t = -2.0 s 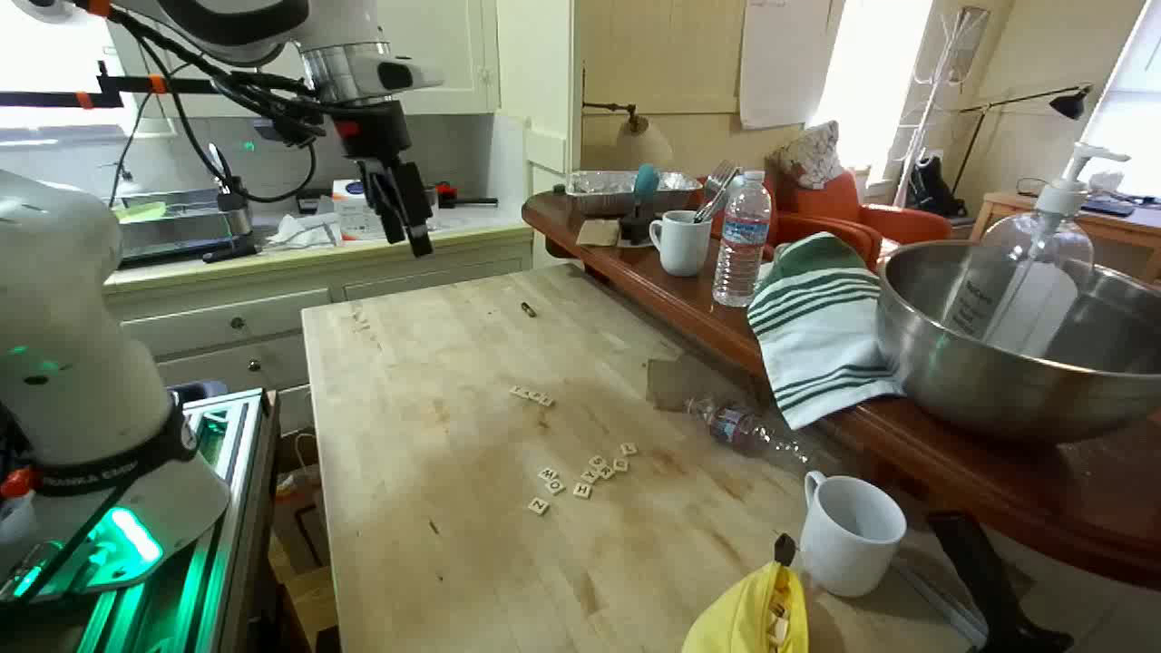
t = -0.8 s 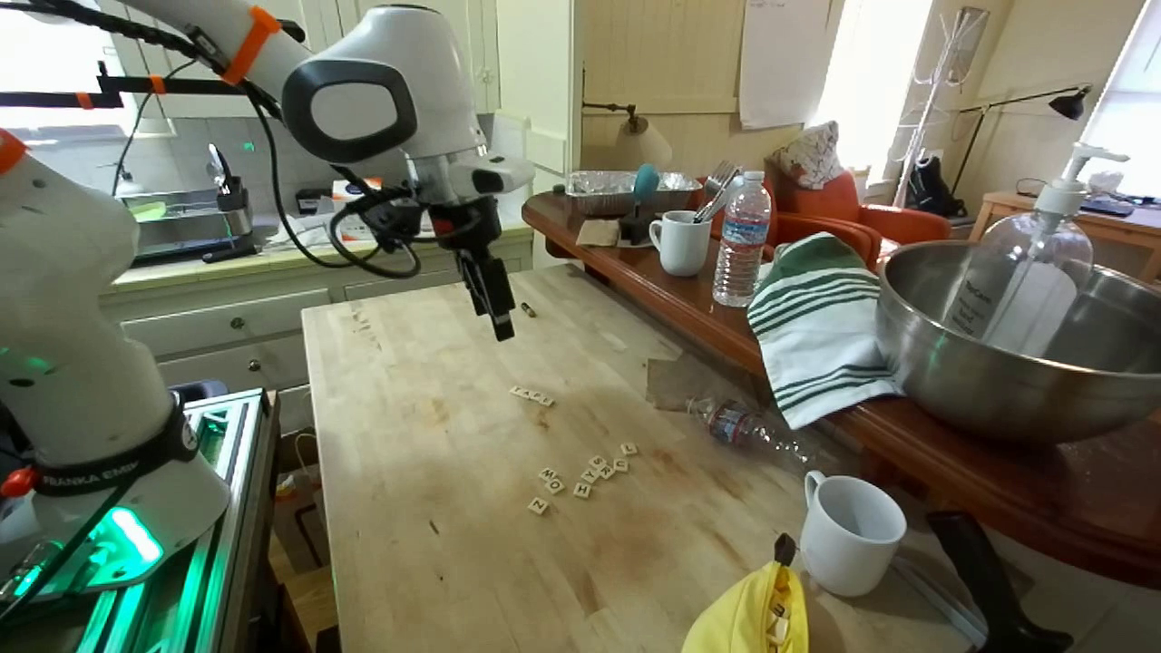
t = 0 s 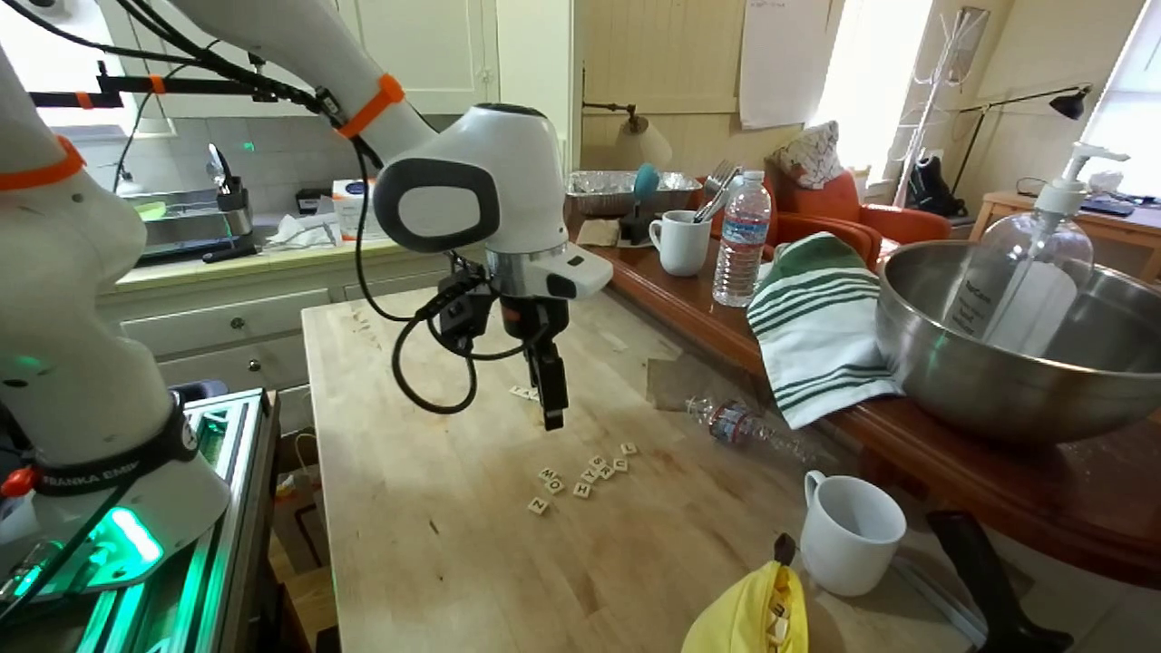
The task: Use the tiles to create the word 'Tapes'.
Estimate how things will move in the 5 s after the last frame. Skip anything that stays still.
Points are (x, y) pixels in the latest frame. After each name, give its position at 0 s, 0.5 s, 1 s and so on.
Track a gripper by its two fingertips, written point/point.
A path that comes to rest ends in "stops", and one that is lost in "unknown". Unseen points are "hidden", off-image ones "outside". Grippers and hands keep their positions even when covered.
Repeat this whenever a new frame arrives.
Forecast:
gripper: (554, 427)/(539, 388) (559, 428)/(543, 389) (576, 431)/(559, 393) (590, 439)/(580, 416) (597, 448)/(597, 448) (599, 462)/(598, 462) (596, 464)/(596, 463) (598, 455)/(598, 455) (595, 447)/(595, 447) (590, 444)/(590, 443) (584, 443)/(584, 443)

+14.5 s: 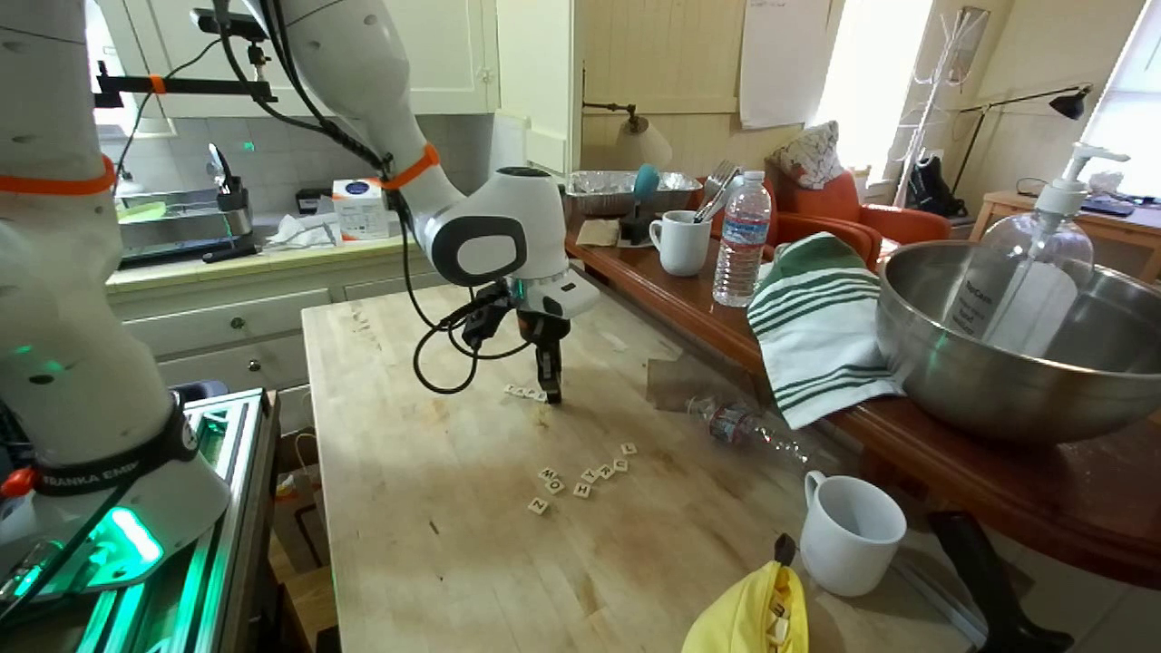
gripper: (556, 401)/(556, 401) (556, 402)/(556, 402) (558, 404)/(558, 404) (557, 404)/(557, 403) (556, 402)/(556, 402) (556, 402)/(555, 401) (556, 401)/(556, 401) (557, 399)/(557, 399) (562, 384)/(562, 384) (553, 372)/(551, 369) (543, 370)/(519, 357)

